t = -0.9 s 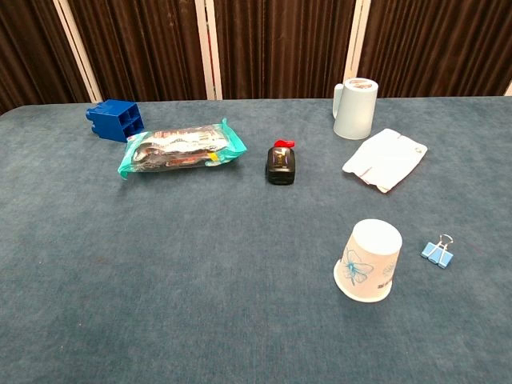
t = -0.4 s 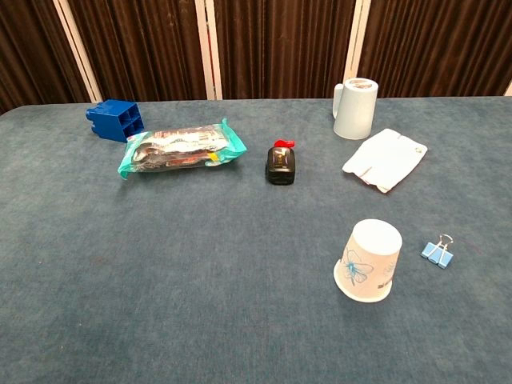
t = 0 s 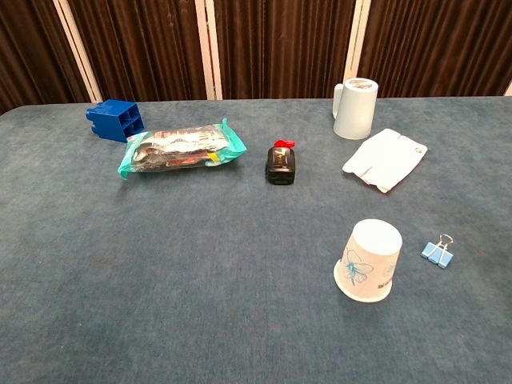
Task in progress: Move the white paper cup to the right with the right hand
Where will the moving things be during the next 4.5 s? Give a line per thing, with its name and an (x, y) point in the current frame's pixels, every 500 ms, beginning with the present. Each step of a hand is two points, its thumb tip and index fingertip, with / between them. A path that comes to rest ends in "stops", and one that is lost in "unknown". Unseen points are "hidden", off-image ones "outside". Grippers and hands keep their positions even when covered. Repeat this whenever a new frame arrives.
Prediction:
white paper cup with blue flower print: (369, 260) (369, 260) (369, 260) (370, 262) (382, 252) (412, 222) (461, 214) (449, 222) (443, 237) (440, 237)
right robot hand, white with black fingers: outside (462, 212)/(382, 132) (431, 254)/(348, 177) (411, 278)/(348, 226) (405, 262)/(363, 227) (423, 223)/(394, 198) (470, 215)/(438, 192) (459, 223)/(428, 199) (451, 237)/(423, 213) (490, 227)/(434, 169)

